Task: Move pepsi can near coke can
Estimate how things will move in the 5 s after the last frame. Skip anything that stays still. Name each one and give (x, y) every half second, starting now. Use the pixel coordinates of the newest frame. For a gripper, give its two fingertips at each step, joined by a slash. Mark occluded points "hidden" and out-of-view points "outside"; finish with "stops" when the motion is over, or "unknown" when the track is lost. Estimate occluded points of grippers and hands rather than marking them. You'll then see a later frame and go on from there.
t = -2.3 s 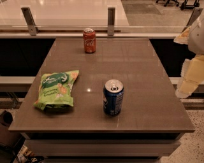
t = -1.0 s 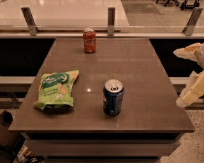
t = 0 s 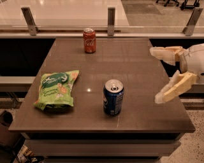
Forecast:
robot gripper: (151, 51)/(157, 100) (140, 50)/(145, 99) (134, 55)/(138, 102) (131, 63)/(134, 109) (127, 68)/(128, 113) (122, 71)/(123, 116) (112, 76)/(113, 113) (110, 82)/(109, 105) (109, 83)/(107, 102) (108, 83)/(107, 101) (108, 81)/(106, 100)

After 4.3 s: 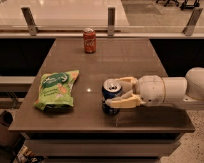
blue Pepsi can: (112, 96) (112, 95) (117, 87) (125, 76) (132, 63) (139, 49) (145, 35) (144, 34) (137, 32) (129, 31) (118, 30)
robot gripper: (108, 83)/(107, 102) (108, 82)/(107, 100) (113, 74)/(111, 91) (121, 64)/(119, 78) (129, 51)/(125, 64) (136, 38)/(132, 49) (143, 24)/(138, 33) (142, 23)/(137, 32) (135, 22)/(130, 32) (126, 21)/(122, 31) (115, 20)/(111, 30)

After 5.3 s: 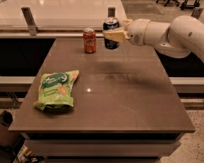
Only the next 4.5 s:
blue Pepsi can: (112, 33) (107, 35) (106, 36) (108, 37) (108, 40) (108, 44) (107, 44) stops
robot gripper: (108, 23)/(104, 33) (103, 25)/(99, 35) (102, 26)/(98, 35) (105, 28)/(101, 36) (105, 32)/(101, 39) (105, 36)/(101, 43) (104, 36)/(101, 44) (103, 36)/(99, 44) (103, 35)/(97, 47) (102, 34)/(96, 48)

